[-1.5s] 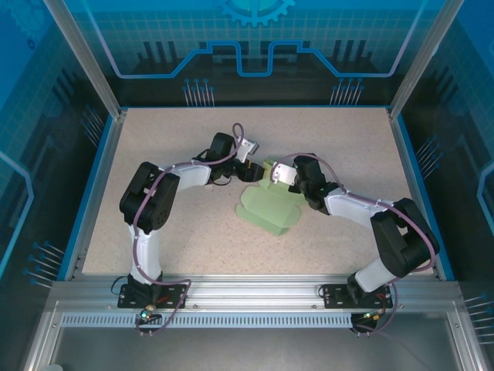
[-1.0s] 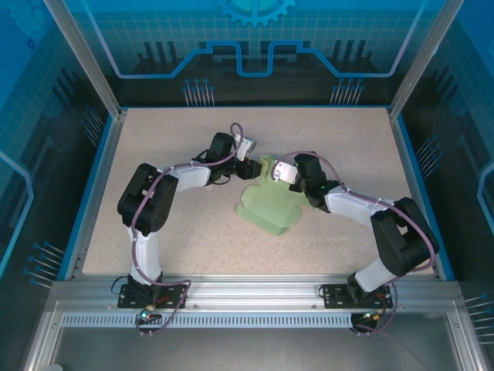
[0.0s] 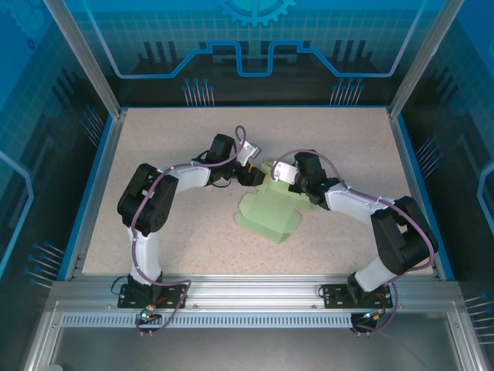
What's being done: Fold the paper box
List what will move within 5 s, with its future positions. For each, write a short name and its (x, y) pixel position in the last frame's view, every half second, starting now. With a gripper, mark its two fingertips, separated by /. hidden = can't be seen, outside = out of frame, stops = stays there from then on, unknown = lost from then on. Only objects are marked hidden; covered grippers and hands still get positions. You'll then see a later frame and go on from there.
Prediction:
robot's left gripper: (259, 172)/(266, 178) (258, 172)/(265, 177) (256, 173)/(263, 179) (251, 179)/(258, 185) (246, 181)/(253, 187) (239, 178)/(246, 183) (247, 180)/(254, 185) (250, 179)/(257, 185) (253, 179)/(261, 186) stops

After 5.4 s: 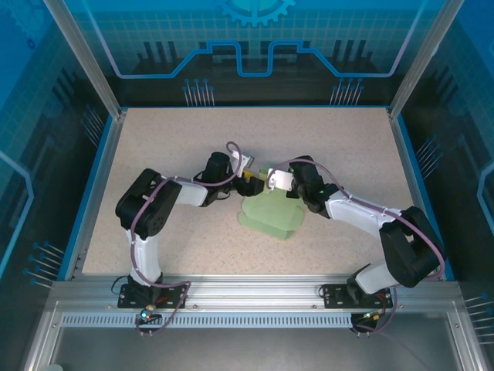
green paper box: (277, 202) (276, 204) (275, 206) (275, 207) (274, 206) (272, 206) (272, 207) (271, 206) stops
robot's left gripper: (253, 176)/(265, 183) (253, 176)/(266, 184) (255, 175)/(267, 182) (253, 175)/(264, 182) (252, 179)/(260, 184) (252, 177)/(260, 181) (250, 175)/(262, 181) (253, 174)/(261, 178) (256, 172)/(260, 174) (256, 171)/(258, 172) (255, 170)/(257, 171)

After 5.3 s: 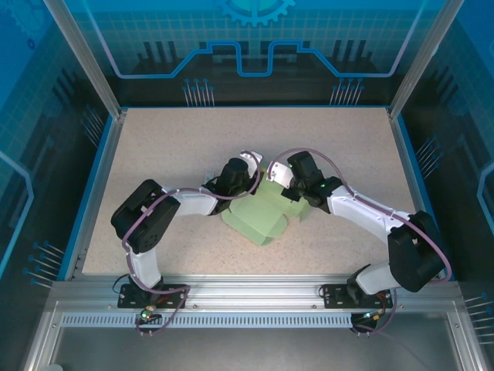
robot's left gripper: (253, 168)/(259, 171) (247, 169)/(260, 176) (245, 173)/(261, 181) (242, 179)/(256, 187) (244, 180)/(258, 187) (249, 173)/(258, 177) (246, 171)/(258, 177) (229, 161)/(242, 161) (243, 161)/(255, 159) (249, 169)/(256, 167) (251, 168)/(255, 167)

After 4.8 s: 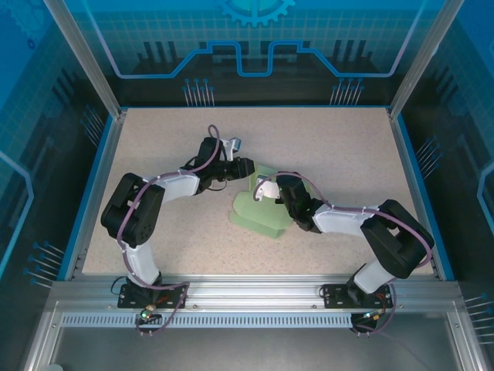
green paper box: (270, 200) (269, 200) (269, 201) (269, 201) (269, 201) (268, 201) (265, 200) (262, 196) stops
robot's left gripper: (250, 169)/(255, 168) (247, 168)/(256, 166) (239, 175)/(250, 178) (247, 177)/(257, 182) (251, 176)/(257, 179) (253, 175)/(256, 177) (252, 175)/(253, 176) (243, 173)/(244, 173) (240, 177)/(242, 177) stops
robot's right gripper: (280, 174)/(280, 174) (281, 175)/(281, 175) (282, 175)/(282, 175) (282, 175)/(282, 175) (282, 175)/(282, 175) (282, 176)/(282, 175) (281, 183)/(284, 174) (285, 178)/(300, 167) (277, 181)/(292, 175) (275, 185)/(289, 181) (270, 186)/(283, 186)

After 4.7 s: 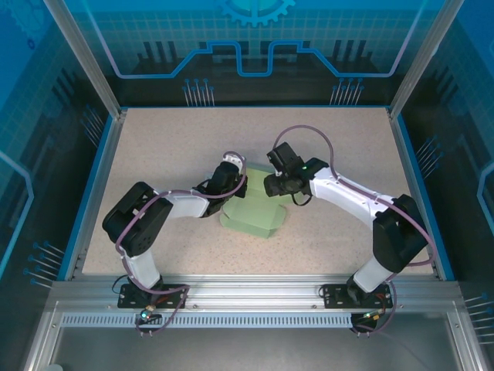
robot's right gripper: (271, 187)/(285, 184) (273, 188)/(287, 187) (279, 206)/(295, 205) (278, 203)/(293, 203) (271, 192)/(285, 191) (266, 192)/(279, 191) (269, 194)/(283, 192) (291, 185)/(305, 180) (310, 194)/(321, 194) (291, 195)/(300, 194) (283, 191)/(291, 188)

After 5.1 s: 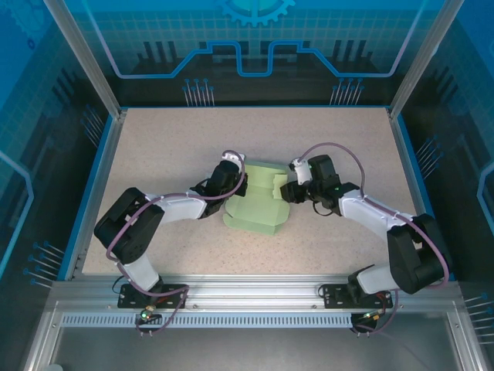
robot's left gripper: (241, 174)/(242, 174) (242, 174)/(243, 174) (242, 174)/(243, 175) (243, 175)/(244, 175) (243, 176)/(244, 176) (243, 175)/(244, 175) (237, 178)/(238, 178) (238, 180)/(239, 181) (241, 185)/(244, 187) (244, 170)/(255, 176) (217, 141)/(232, 145)
robot's right gripper: (282, 190)/(289, 187) (281, 183)/(289, 180) (287, 176)/(290, 175) (289, 175)/(291, 174) (286, 176)/(291, 175) (277, 177)/(290, 174) (282, 169)/(298, 166) (297, 176)/(312, 174) (299, 185)/(314, 183) (296, 188)/(310, 186) (288, 181)/(302, 179)

